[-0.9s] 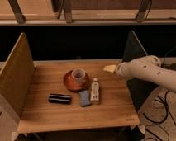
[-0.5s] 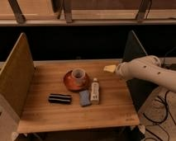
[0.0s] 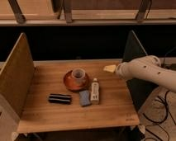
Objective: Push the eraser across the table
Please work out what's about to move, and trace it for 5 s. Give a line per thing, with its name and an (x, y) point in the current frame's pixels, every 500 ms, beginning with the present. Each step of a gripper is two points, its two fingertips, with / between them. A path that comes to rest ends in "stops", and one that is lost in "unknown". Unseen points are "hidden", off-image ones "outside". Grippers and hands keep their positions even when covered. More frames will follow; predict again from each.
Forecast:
robot's right gripper: (104, 71)/(121, 78) (104, 71)/(121, 78) (107, 72)/(117, 77) (112, 74)/(113, 74) (105, 80)/(106, 80) (92, 90)/(93, 90) (90, 91)/(91, 90) (82, 93)/(83, 93) (78, 98)/(79, 98) (77, 98)/(78, 98) (70, 103)/(71, 102)

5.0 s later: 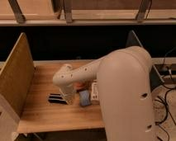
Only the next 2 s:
black striped eraser: (60, 99) (60, 99) (59, 98) (56, 97) (54, 96)
robot's right gripper: (70, 103)/(71, 102) (69, 106)/(70, 105) (64, 107)/(65, 106) (61, 100)/(62, 99) (58, 96)/(58, 96)

